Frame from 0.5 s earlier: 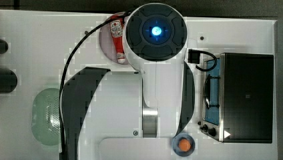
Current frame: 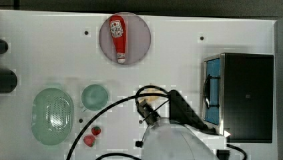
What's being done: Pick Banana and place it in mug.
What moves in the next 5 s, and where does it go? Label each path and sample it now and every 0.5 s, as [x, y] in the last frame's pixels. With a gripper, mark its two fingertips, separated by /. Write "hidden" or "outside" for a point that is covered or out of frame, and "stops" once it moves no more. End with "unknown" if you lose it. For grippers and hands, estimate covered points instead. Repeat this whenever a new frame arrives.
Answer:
peeled yellow toy banana: [149, 95] [149, 95] [149, 95] [149, 95] hidden hidden hidden hidden hidden [79, 95] [89, 95]
gripper: [170, 139]/[149, 111] [167, 99]/[150, 77] [155, 113]/[142, 97] [158, 99]/[146, 84] [154, 103]/[145, 93] [150, 96]/[146, 91] [155, 90]/[151, 84] [148, 101]/[140, 92] [94, 112]/[87, 104] [70, 105]/[64, 97] [91, 111]/[87, 105]

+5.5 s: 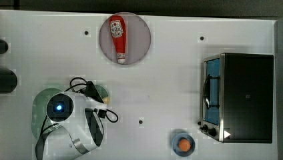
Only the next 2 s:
gripper: [97, 114]/[88, 98] [93, 109]/[83, 89] [122, 106]/[108, 80] [173, 113]/[154, 83] [182, 117]/[165, 88]

